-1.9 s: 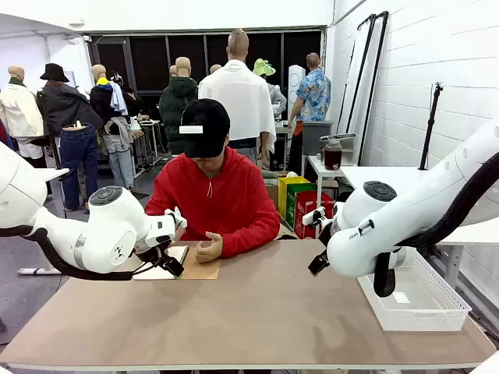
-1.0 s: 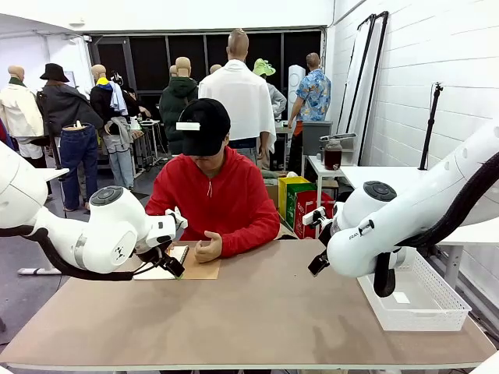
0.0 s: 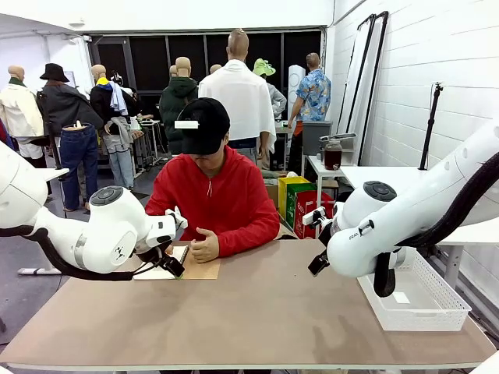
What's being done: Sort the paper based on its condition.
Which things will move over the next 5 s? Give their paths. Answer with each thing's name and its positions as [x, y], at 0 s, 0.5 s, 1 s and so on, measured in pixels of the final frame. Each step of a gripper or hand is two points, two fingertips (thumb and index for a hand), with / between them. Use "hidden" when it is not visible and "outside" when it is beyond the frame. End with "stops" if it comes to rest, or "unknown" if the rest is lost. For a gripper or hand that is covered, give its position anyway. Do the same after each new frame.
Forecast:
orange pencil: [165, 243] hidden [157, 245] [155, 248] [155, 252] [156, 253] [155, 252] [154, 250] [153, 250] [151, 250] [148, 251]
left gripper: [179, 277]/[173, 270] [180, 270]/[174, 263] [179, 251]/[172, 245] [175, 234]/[168, 229] [173, 229]/[166, 223] stops
right gripper: [312, 274]/[320, 267] [311, 265]/[320, 258] [310, 246]/[320, 241] [312, 231]/[322, 227] [313, 226]/[324, 222] stops
hand on the left: [172, 246]/[168, 252] [166, 251]/[162, 257] [165, 253]/[163, 259] [167, 259]/[166, 265] [169, 264]/[167, 269] [170, 265]/[168, 270] [169, 264]/[166, 270] [168, 263]/[164, 270] [168, 263]/[164, 270] [165, 264]/[161, 270] [162, 264]/[158, 270]
hand on the right: [196, 228]/[191, 243] [196, 229]/[190, 244] [187, 240]/[182, 252] [183, 250]/[176, 264] [183, 252]/[175, 269] stops

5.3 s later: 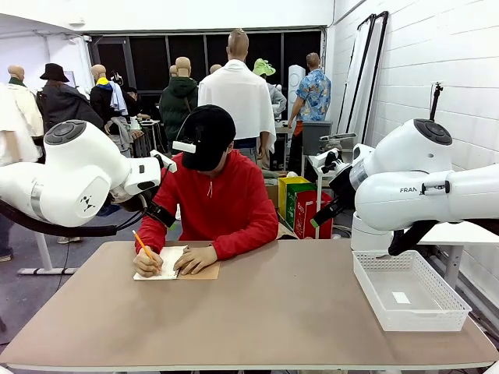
orange pencil: [147, 251] [147, 250] [146, 249] [139, 250] [139, 250] [138, 250] [136, 251] [134, 252] [132, 251] [145, 252] [180, 256]
hand on the left: [161, 264]/[157, 270] [161, 264]/[156, 270] [158, 264]/[153, 269] [152, 264]/[148, 269] [152, 263]/[148, 269] [150, 263]/[146, 269] [147, 264]/[142, 269] [144, 264]/[139, 270] [142, 264]/[136, 269] [144, 265]/[138, 270] [155, 267]/[149, 273]
hand on the right: [183, 252]/[174, 269] [183, 252]/[174, 269] [183, 252]/[174, 269] [183, 252]/[174, 269] [183, 252]/[174, 269] [183, 252]/[174, 269] [183, 252]/[174, 269] [183, 252]/[174, 269] [183, 252]/[174, 269] [191, 252]/[182, 267] [209, 252]/[202, 264]

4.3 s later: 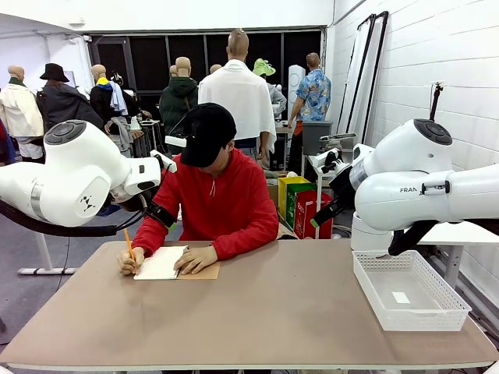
white sheet of paper: [161, 263] [161, 263] [161, 263] [161, 263] [161, 263] [161, 262] [161, 261] [166, 257] [175, 249] [189, 232] [196, 224]
orange pencil: [131, 251] [166, 255] [201, 258] [235, 262] stops
hand on the left: [140, 264]/[134, 269] [150, 266]/[145, 272] [161, 268]/[156, 275] [172, 270]/[167, 278] [173, 268]/[168, 277] [174, 266]/[168, 276] [175, 265]/[169, 275] [186, 259]/[181, 266] [200, 248]/[196, 254] [215, 224]/[214, 231] [207, 209]/[210, 217]
hand on the right: [183, 252]/[174, 269] [201, 252]/[194, 265] [220, 251]/[213, 262] [238, 251]/[233, 259] [220, 254]/[217, 264] [202, 257]/[201, 269] [184, 260]/[185, 274] [188, 261]/[185, 274] [191, 261]/[186, 274] [192, 262]/[186, 274] [195, 245]/[187, 258]

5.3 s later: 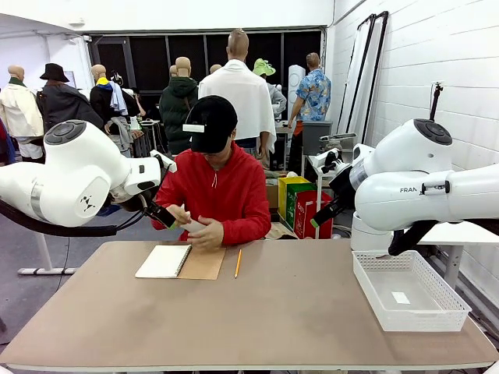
white sheet of paper: [193, 226] [212, 222] [225, 219] [209, 213] [204, 208] [226, 208] [249, 204] [259, 206] [260, 209] stops
right gripper: [313, 225]/[324, 221] [313, 225]/[324, 221] [313, 225]/[324, 221] [313, 225]/[324, 221] [313, 225]/[324, 221] [313, 225]/[324, 221] [313, 225]/[324, 221] [313, 197]/[328, 198] [314, 172]/[332, 179] [315, 166]/[333, 176] [313, 169]/[331, 183]
hand on the left: [187, 213]/[189, 221] [175, 228]/[176, 236] [167, 239]/[166, 246] [181, 224]/[183, 230] [195, 213]/[199, 220] [205, 222]/[207, 233] [213, 227]/[212, 237] [212, 226]/[212, 237] [211, 227]/[210, 237] [212, 229]/[211, 238] [213, 232]/[211, 240]
hand on the right: [200, 219]/[189, 235] [218, 221]/[209, 232] [232, 223]/[224, 230] [226, 220]/[218, 228] [225, 216]/[218, 224] [239, 212]/[231, 219] [255, 205]/[249, 213] [261, 204]/[256, 215] [261, 207]/[256, 218] stops

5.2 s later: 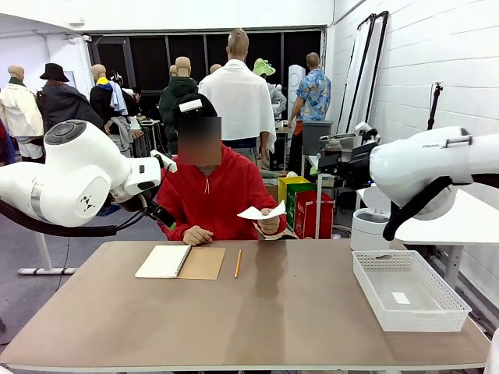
white sheet of paper: [262, 212] [263, 212] [264, 211] [267, 211] [267, 211] [267, 212] [267, 213] [267, 213] [267, 213] [266, 211] [288, 214]
right gripper: [310, 172]/[329, 188] [304, 189]/[326, 211] [296, 195]/[313, 220] [292, 197]/[308, 224] [291, 197]/[306, 226] [285, 198]/[295, 228] [281, 200]/[290, 227] [282, 204]/[287, 222] [281, 208]/[283, 216] [279, 208]/[280, 211] [300, 205]/[302, 207]
hand on the right: [262, 210]/[258, 221] [262, 210]/[258, 220] [263, 210]/[259, 220] [264, 210]/[260, 219] [264, 211]/[260, 220] [264, 211]/[260, 221] [264, 211]/[260, 221] [264, 211]/[260, 221] [264, 212]/[260, 221] [264, 211]/[258, 219] [249, 243]/[240, 243]

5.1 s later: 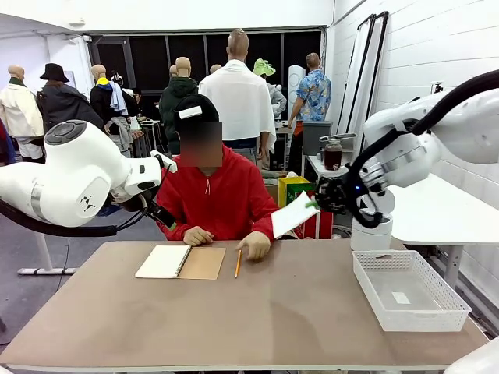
white sheet of paper: [294, 215] [347, 244] [348, 244] [365, 246] [385, 258] [397, 272] [397, 277] [398, 283] [398, 288] [395, 293] [395, 295]
orange pencil: [238, 263] [220, 249] [168, 237] [153, 249] [154, 253] [154, 252] [153, 252] [152, 251] stops
right gripper: [306, 205]/[307, 206] [352, 227]/[354, 228] [353, 228]/[356, 229] [371, 230]/[373, 231] [391, 241]/[393, 243] [401, 255]/[403, 256] [400, 262]/[406, 263] [399, 269]/[408, 270] [398, 274]/[414, 277] [400, 272]/[432, 281] [401, 271]/[437, 281]
hand on the left: [214, 235]/[212, 240] [209, 234]/[206, 241] [175, 244]/[172, 250] [166, 259]/[164, 265] [169, 263]/[167, 269] [168, 263]/[166, 269] [166, 262]/[164, 268] [165, 261]/[163, 268] [163, 261]/[161, 267] stops
hand on the right: [246, 251]/[236, 249] [218, 235]/[218, 244] [189, 240]/[183, 250] [182, 251]/[175, 267] stops

